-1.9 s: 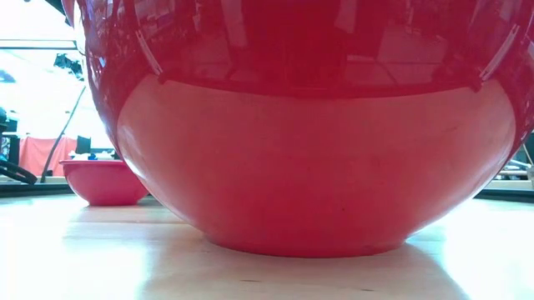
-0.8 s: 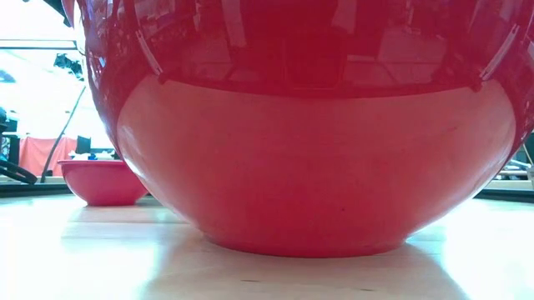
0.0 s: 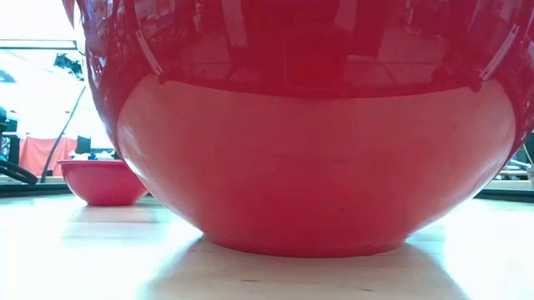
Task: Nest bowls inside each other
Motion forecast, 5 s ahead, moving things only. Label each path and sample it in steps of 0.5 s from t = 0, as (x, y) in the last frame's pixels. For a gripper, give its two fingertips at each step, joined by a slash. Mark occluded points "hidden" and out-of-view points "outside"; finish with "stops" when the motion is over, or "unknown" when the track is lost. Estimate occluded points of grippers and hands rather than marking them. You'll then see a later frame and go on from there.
large red bowl: (309, 112) (309, 112) (310, 112) (311, 112) (314, 112) (319, 111) stops

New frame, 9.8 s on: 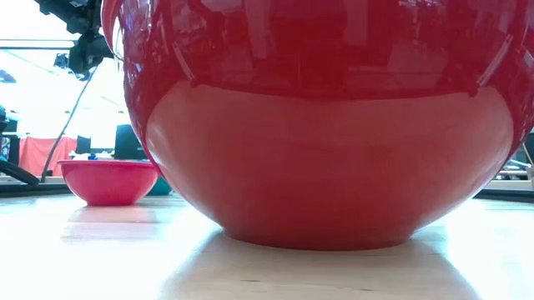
black robot gripper: (139, 68)/(150, 58) (117, 93)/(130, 85) (105, 120)/(121, 114) (107, 149)/(126, 145) (111, 173)/(132, 172) (119, 182)/(139, 180) (125, 182)/(133, 181) (133, 178)/(140, 178) outside outside outside

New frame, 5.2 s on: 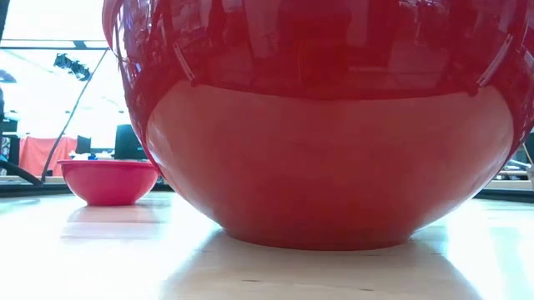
black robot gripper: outside outside outside outside outside outside (152, 127)/(171, 119) (131, 174)/(150, 171) outside outside outside

